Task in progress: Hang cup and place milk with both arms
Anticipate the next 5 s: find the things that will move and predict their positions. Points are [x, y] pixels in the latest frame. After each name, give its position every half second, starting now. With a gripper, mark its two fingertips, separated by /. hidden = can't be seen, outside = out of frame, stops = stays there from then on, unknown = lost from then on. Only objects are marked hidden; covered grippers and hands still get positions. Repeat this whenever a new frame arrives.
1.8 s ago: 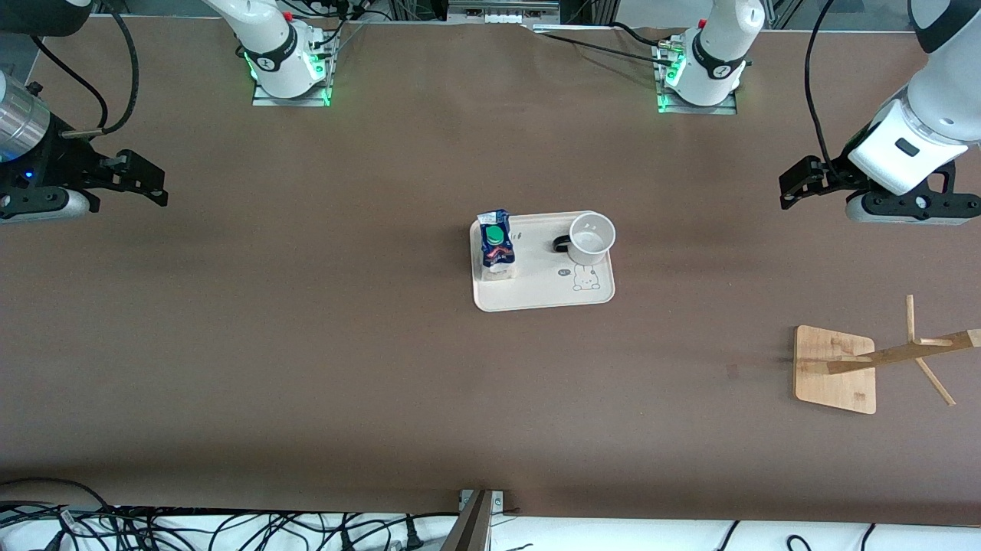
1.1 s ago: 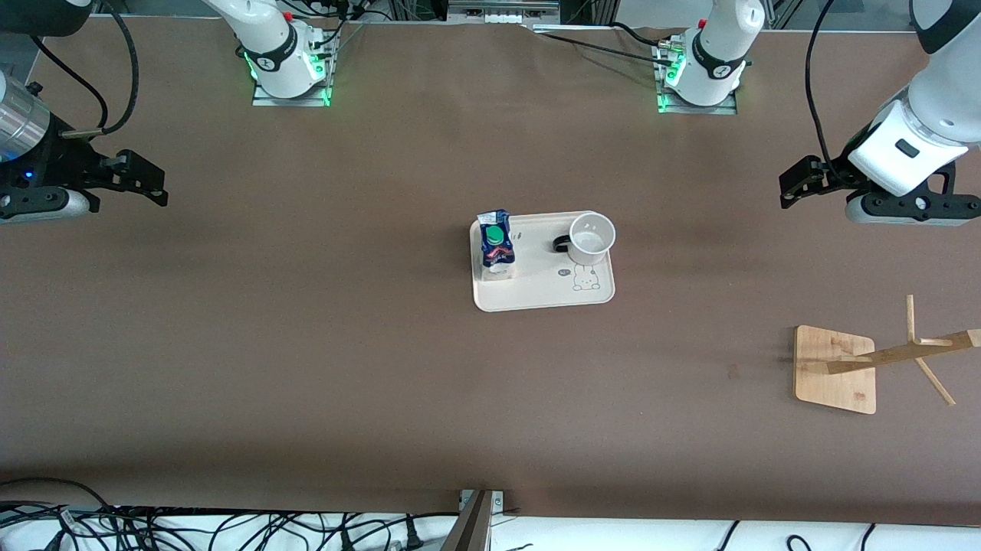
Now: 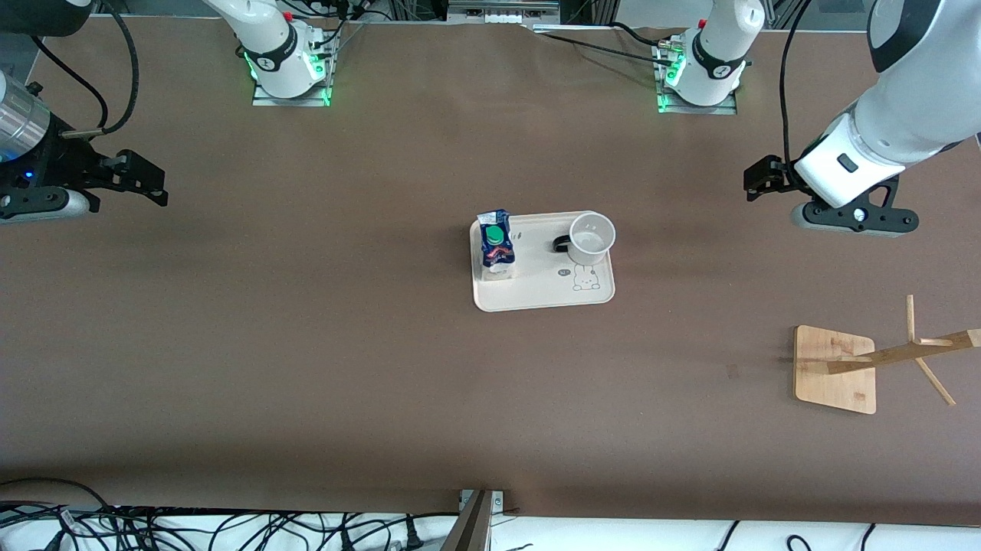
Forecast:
white smiley mug: [589, 239] [589, 239] [589, 239] [589, 239] [589, 239] [589, 240] [589, 242] [589, 245] [624, 250] [664, 255] [711, 262]
robot's left gripper: [751, 195]/[811, 201] [692, 181]/[747, 198] [605, 190]/[647, 217] [595, 195]/[625, 227] [588, 200]/[610, 226] [584, 212]/[599, 233] [582, 218]/[589, 228] [580, 217]/[588, 229] [580, 222]/[582, 225] [608, 212]/[610, 214] [695, 233]/[698, 235]
robot's right gripper: [101, 206]/[163, 201] [101, 206]/[163, 201] [101, 206]/[163, 201] [101, 206]/[163, 201] [101, 206]/[163, 201] [101, 206]/[163, 201] [101, 206]/[163, 201] [101, 206]/[163, 201] [106, 206]/[168, 200] [123, 206]/[185, 198] [242, 209]/[296, 193]

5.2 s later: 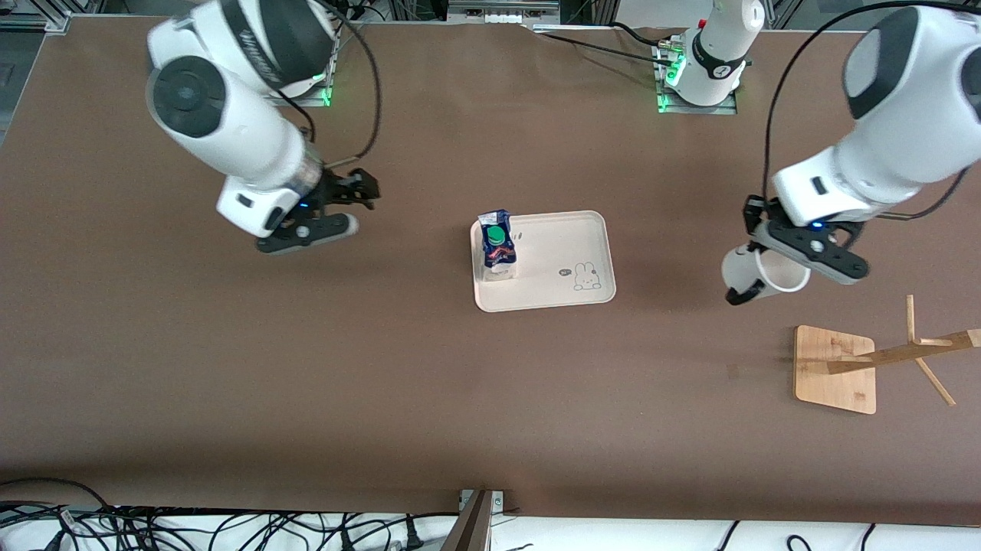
white smiley mug: [763, 274] [851, 296] [877, 294] [892, 298] [896, 303] [904, 306] [913, 307] [919, 308] [917, 333] [908, 363] [901, 346]
blue and white milk carton: [497, 245] [497, 245] [497, 245] [497, 245] [497, 245] [491, 247] [483, 250] [435, 265] [351, 285] [286, 287] [264, 268]
robot's left gripper: [752, 247]/[755, 249] [842, 275]/[846, 276] [870, 279]/[874, 279] [884, 284]/[888, 284] [890, 290]/[893, 290] [896, 300]/[899, 300] [906, 301]/[910, 301] [917, 300]/[920, 300] [916, 303]/[921, 302] [894, 307]/[933, 299] [865, 292]/[918, 287]
robot's right gripper: [317, 219]/[368, 206] [446, 231]/[494, 221] [463, 230]/[509, 221] [466, 233]/[511, 224] [469, 239]/[509, 232] [476, 239]/[504, 234] [478, 240]/[498, 237] [434, 240]/[456, 237] [322, 281]/[345, 277] [244, 282]/[266, 278] [231, 259]/[252, 257]

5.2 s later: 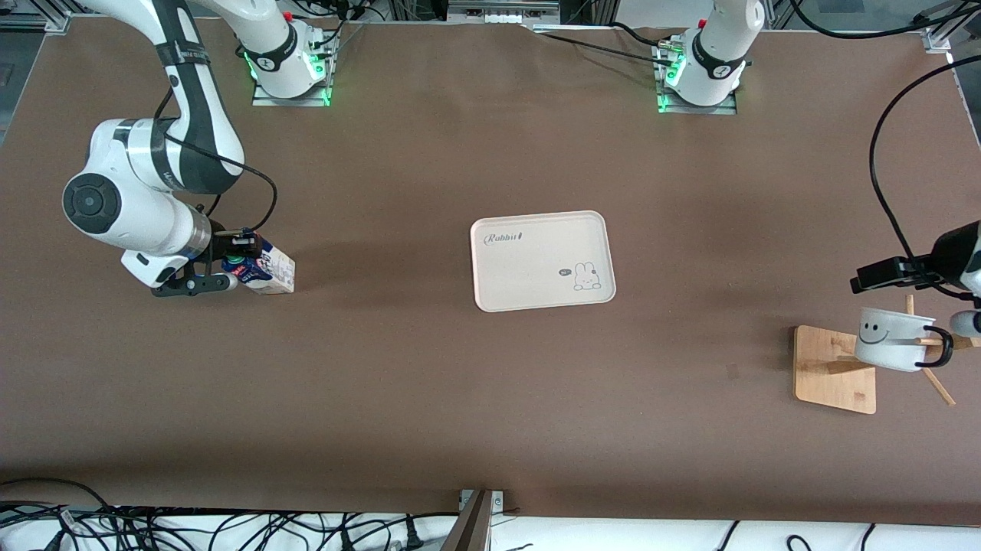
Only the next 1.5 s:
robot's left gripper: [855, 287]/[912, 284] [830, 274]/[891, 275] [814, 264]/[875, 267] [814, 230]/[879, 232]
robot's right gripper: [231, 257]/[255, 254] [213, 263]/[259, 257] [184, 239]/[237, 231] [134, 192]/[191, 183]

